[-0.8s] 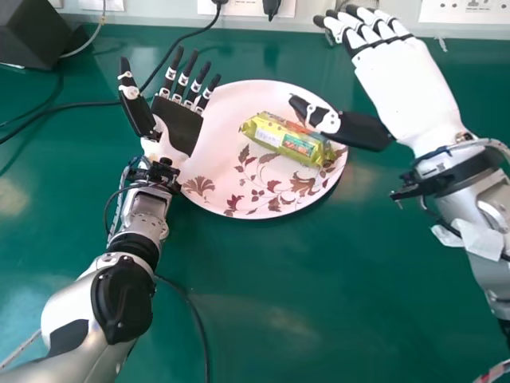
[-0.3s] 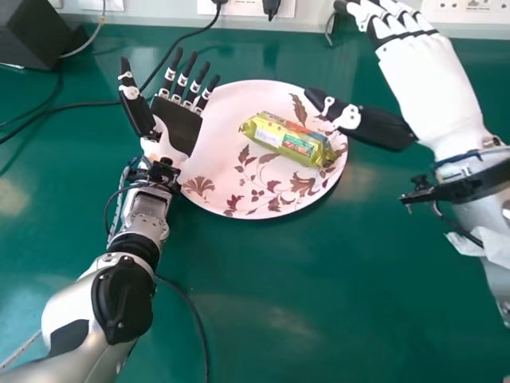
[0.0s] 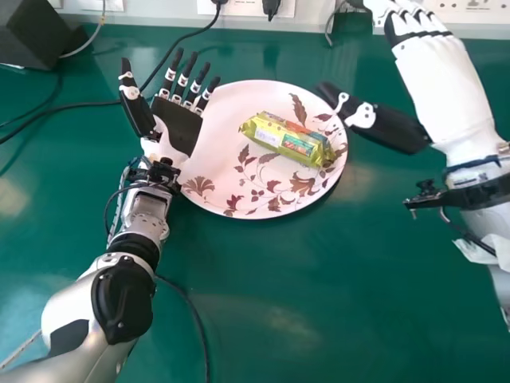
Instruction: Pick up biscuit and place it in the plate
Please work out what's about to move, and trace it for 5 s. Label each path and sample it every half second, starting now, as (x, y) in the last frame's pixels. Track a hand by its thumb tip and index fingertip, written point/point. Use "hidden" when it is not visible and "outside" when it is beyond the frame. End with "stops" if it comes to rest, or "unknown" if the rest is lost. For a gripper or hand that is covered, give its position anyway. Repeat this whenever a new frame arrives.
right robot hand: (323, 86)/(353, 1) (359, 64)/(396, 0) (399, 50)/(421, 0) (439, 37)/(445, 0) (494, 49)/(472, 0) (507, 53)/(484, 1) (508, 54)/(493, 1) (508, 56)/(500, 1) (508, 60)/(505, 1) (508, 64)/(508, 1) (508, 60)/(506, 3)

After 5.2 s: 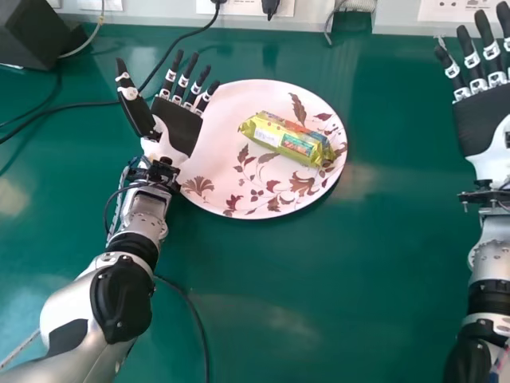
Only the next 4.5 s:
right robot hand: (508, 58)/(503, 4) (508, 56)/(500, 2) (508, 54)/(494, 5) (508, 53)/(492, 6) (508, 53)/(492, 6) (508, 53)/(491, 7) (508, 53)/(492, 6) (508, 53)/(498, 4) (508, 58)/(504, 11) (508, 63)/(508, 15)

